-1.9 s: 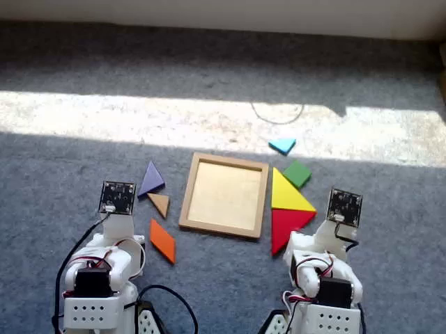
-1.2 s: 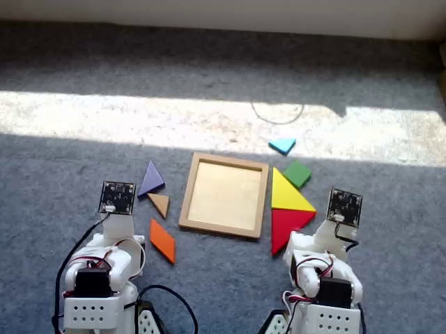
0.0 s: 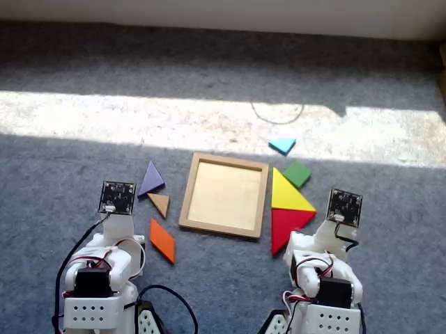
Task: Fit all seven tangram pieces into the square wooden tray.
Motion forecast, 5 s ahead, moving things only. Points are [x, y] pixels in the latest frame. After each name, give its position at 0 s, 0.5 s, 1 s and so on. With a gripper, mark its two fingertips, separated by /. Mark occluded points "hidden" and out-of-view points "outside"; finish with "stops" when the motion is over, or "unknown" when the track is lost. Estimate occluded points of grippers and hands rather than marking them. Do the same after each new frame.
right gripper: [308, 259]/[315, 261] [321, 245]/[329, 247] [306, 233]/[318, 231] [290, 222]/[308, 215] [275, 210]/[297, 199] [274, 208]/[300, 196] [274, 208]/[300, 193] [275, 204]/[302, 189] [275, 200]/[304, 186] [274, 202]/[299, 186] [273, 203]/[298, 186]

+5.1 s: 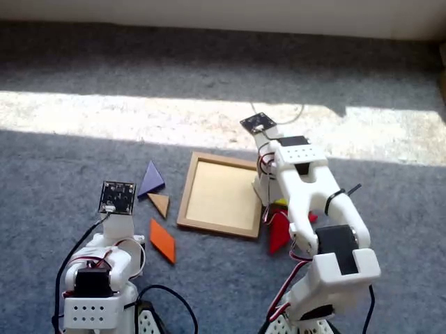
yellow large triangle: [288, 192] [287, 190] [288, 180] hidden hidden hidden [221, 178] [226, 176] stops
right gripper: [273, 202]/[298, 186] [273, 201]/[294, 184] [272, 190]/[293, 174] [251, 192]/[268, 173] [230, 193]/[240, 170] [223, 195]/[231, 170] [218, 191]/[231, 167] [223, 191]/[236, 166] [225, 191]/[240, 165] [233, 184]/[254, 165] [268, 193]/[296, 196]

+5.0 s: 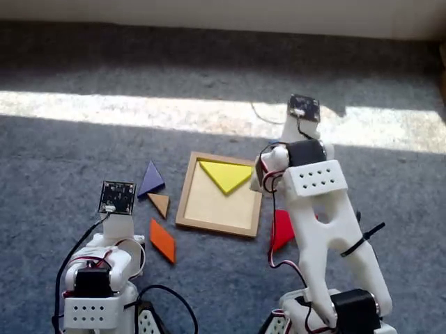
red large triangle: [287, 226] [287, 226] [287, 226] [287, 226] [286, 222] [279, 215] [263, 208] [252, 201] [246, 198] stops
right gripper: [268, 193]/[296, 196] [267, 220]/[300, 230] [270, 214]/[299, 236] [273, 211]/[298, 234] [273, 208]/[295, 229] [263, 205]/[288, 217] [244, 203]/[273, 205] [233, 197]/[263, 199] [226, 191]/[256, 192] [231, 188]/[261, 190] [244, 195]/[267, 197]

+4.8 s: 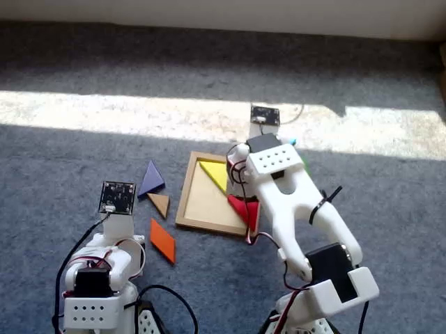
green square: [296, 168] [296, 168] hidden hidden hidden [296, 168] [297, 168] [298, 166] [298, 163] [294, 162] [288, 160]
right gripper: [244, 193]/[269, 195] [244, 199]/[263, 200] [257, 191]/[278, 193] [270, 184]/[293, 185] [281, 176]/[310, 175] [276, 171]/[312, 169] [280, 180]/[315, 176] [283, 172]/[313, 168] [282, 164]/[310, 160] [279, 163]/[307, 160] [273, 162]/[300, 158]

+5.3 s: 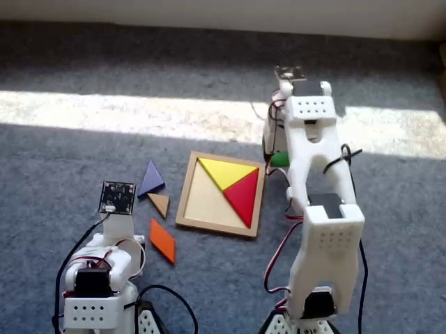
green square: [282, 157] [233, 183] [219, 200] [219, 201] [215, 203] [215, 204] [216, 201] stops
right gripper: [268, 159]/[295, 154] [220, 189]/[245, 179] [208, 206]/[231, 194] [208, 207]/[231, 195] [204, 210]/[227, 197] [204, 211]/[227, 198] [212, 204]/[237, 191] [237, 186]/[262, 178] [273, 156]/[297, 157] [271, 142]/[295, 136] [268, 147]/[292, 136]

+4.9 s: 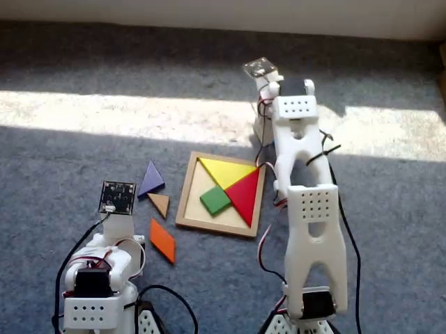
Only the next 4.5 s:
blue small triangle: [282, 143] hidden hidden hidden hidden [234, 210] [231, 211] stops
right gripper: [267, 146]/[292, 136] [275, 150]/[293, 139] [284, 146]/[300, 137] [273, 158]/[289, 154] [248, 183]/[264, 185] [227, 202]/[243, 209] [225, 202]/[241, 209] [223, 201]/[240, 209] [221, 194]/[241, 201] [231, 203]/[249, 206]

